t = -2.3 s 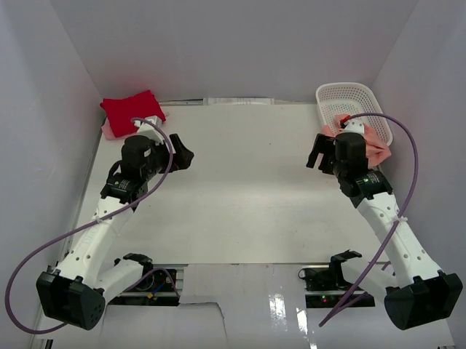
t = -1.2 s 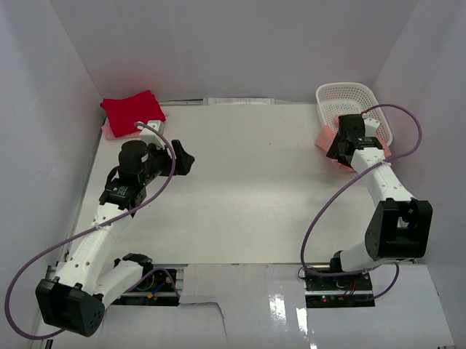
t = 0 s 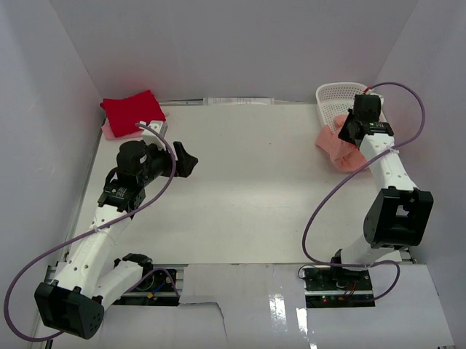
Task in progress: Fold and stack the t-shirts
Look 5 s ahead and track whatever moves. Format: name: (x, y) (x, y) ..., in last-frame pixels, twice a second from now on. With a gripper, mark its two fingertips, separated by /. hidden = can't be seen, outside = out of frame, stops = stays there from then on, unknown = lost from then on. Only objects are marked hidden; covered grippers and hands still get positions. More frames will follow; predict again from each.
salmon pink t-shirt: (353, 144) (308, 154) (254, 173) (247, 168) (248, 183) (258, 213) (259, 230) (253, 231) stops
white perforated plastic basket: (353, 116) (324, 136) (281, 160) (280, 161) (290, 166) (308, 174) (321, 179) (323, 180) (322, 180) (323, 177) (330, 164)
robot's left gripper: (176, 155)/(197, 159) (176, 155)/(197, 159) (164, 151)/(187, 153) (170, 156)/(192, 156) (188, 157)/(207, 152) (232, 165)/(248, 158) (263, 167)/(276, 157) (181, 120)/(198, 109) (176, 148)/(196, 140) (173, 149)/(193, 143) (173, 154)/(193, 148)
robot's right gripper: (345, 137)/(345, 137) (261, 128)/(261, 128) (270, 128)/(270, 128) (253, 102)/(253, 102) (259, 170)/(259, 170) (271, 179)/(271, 179) (261, 175)/(261, 175) (231, 198)/(235, 193) (262, 186)/(286, 178) (288, 195)/(298, 193) (299, 184)/(300, 184)

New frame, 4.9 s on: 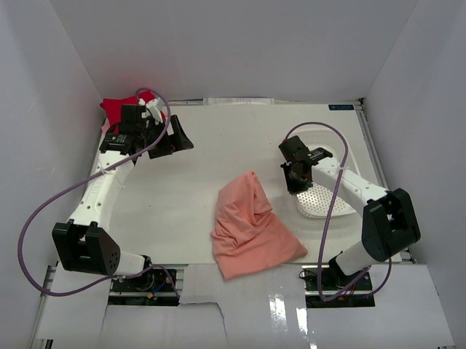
salmon pink t-shirt: (250, 231) (250, 231) (250, 231) (250, 231) (250, 231) (250, 231) (250, 231) (247, 227) (240, 192) (250, 156) (258, 160)
white perforated plastic basket: (325, 174) (342, 140) (347, 120) (352, 116) stops
robot's left gripper: (173, 151)/(193, 145) (174, 158)/(194, 152) (175, 159)/(194, 154) (176, 160)/(195, 154) (174, 156)/(194, 150) (165, 146)/(186, 143) (165, 155)/(186, 152) (164, 156)/(185, 152) (160, 157)/(181, 153) (161, 157)/(182, 152) (172, 168)/(192, 162)
robot's right gripper: (294, 193)/(295, 192) (308, 156)/(309, 156) (316, 133)/(318, 133) (324, 130)/(325, 130) (322, 130)/(343, 129) (274, 166)/(291, 161) (254, 208)/(271, 202) (240, 206)/(251, 202) (226, 143)/(226, 143) (279, 189)/(300, 189) (242, 141)/(262, 137)

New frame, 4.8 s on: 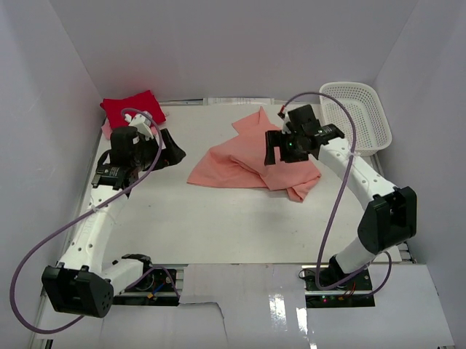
salmon pink t-shirt: (258, 160) (258, 160) (259, 160) (259, 161) (259, 161) (257, 161) (238, 156) (236, 177) (235, 186) stops
robot's left gripper: (164, 158)/(185, 153) (177, 182)/(196, 175) (181, 184)/(201, 177) (182, 178)/(200, 174) (188, 177)/(199, 176) (199, 181)/(199, 181) (177, 137)/(177, 137) (174, 154)/(174, 154) (170, 170)/(170, 170) stops
robot's right gripper: (265, 164)/(286, 162) (243, 133)/(263, 129) (262, 135)/(282, 133) (266, 145)/(266, 145) (267, 147)/(267, 147) (266, 147)/(266, 147) (258, 140)/(258, 140) (263, 210)/(281, 208) (253, 172)/(273, 170) (260, 173)/(277, 171) (271, 177)/(274, 177)

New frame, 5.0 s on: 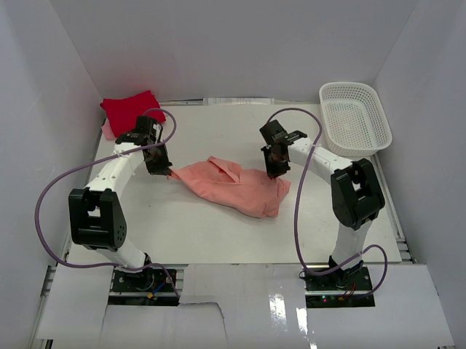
salmon pink t-shirt: (235, 186) (244, 168) (244, 156) (231, 172) (219, 187) (215, 192) stops
robot's left gripper: (170, 174)/(170, 174) (175, 173)/(175, 173) (190, 144)/(190, 144) (165, 172)/(165, 172) (163, 181)/(163, 181) (165, 186)/(165, 186) (167, 189)/(167, 189) (165, 188)/(165, 188) (164, 188)/(164, 188) stops
robot's right gripper: (271, 177)/(274, 176) (279, 165)/(279, 165) (239, 149)/(239, 149) (219, 209)/(229, 206) (202, 209)/(213, 201) (199, 230)/(209, 221) (189, 227)/(199, 217) (187, 229)/(196, 220) (185, 229)/(193, 221) (185, 229)/(192, 222) (187, 229)/(191, 225)

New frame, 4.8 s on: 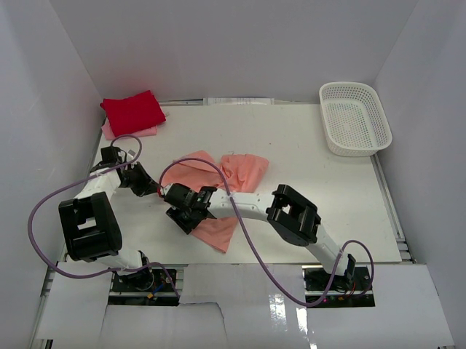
salmon pink t-shirt: (215, 192) (215, 193) (216, 188) (219, 172) (223, 154) (232, 136) (262, 153) (262, 154) (269, 149) (257, 166) (240, 188)
robot's left gripper: (162, 188)/(162, 188) (161, 188)/(161, 188) (161, 189)/(161, 189) (158, 172)/(158, 172) (144, 132)/(144, 132) (152, 116)/(152, 116) (141, 113)/(141, 113) (130, 113)/(130, 113) (112, 111)/(112, 111) (80, 110)/(80, 110) (77, 127)/(77, 127)
robot's right gripper: (185, 231)/(192, 223) (188, 229)/(191, 225) (202, 218)/(202, 218) (265, 132)/(265, 132) (287, 91)/(287, 91) (329, 83)/(329, 83) (377, 78)/(377, 78) (378, 76)/(378, 76) (427, 88)/(427, 88) (405, 105)/(405, 105) (380, 112)/(380, 112)

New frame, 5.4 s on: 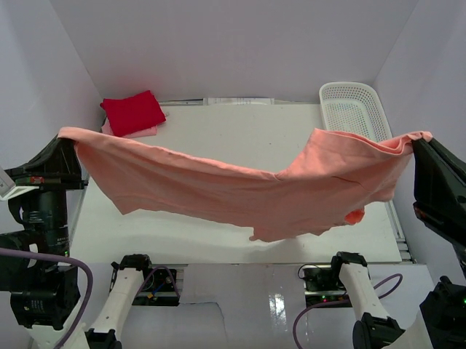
salmon pink t-shirt: (251, 183) (271, 206) (259, 202) (260, 210) (262, 218) (254, 213) (229, 200) (224, 198) (223, 190) stops
robot's left gripper: (65, 128)/(65, 128) (83, 150)/(83, 150) (89, 154)/(89, 154) (85, 154)/(85, 154) (57, 157)/(57, 157) (89, 156)/(89, 156) (125, 158)/(125, 158) (152, 158)/(152, 158) (154, 136)/(154, 136) (153, 138)/(153, 138) (144, 143)/(144, 143)
robot's right gripper: (425, 125)/(425, 125) (420, 136)/(420, 136) (386, 120)/(386, 120) (395, 131)/(395, 131) (423, 171)/(423, 171) (380, 114)/(380, 114) (328, 107)/(328, 107) (279, 125)/(279, 125) (269, 106)/(269, 106) (273, 116)/(273, 116) (273, 106)/(273, 106)

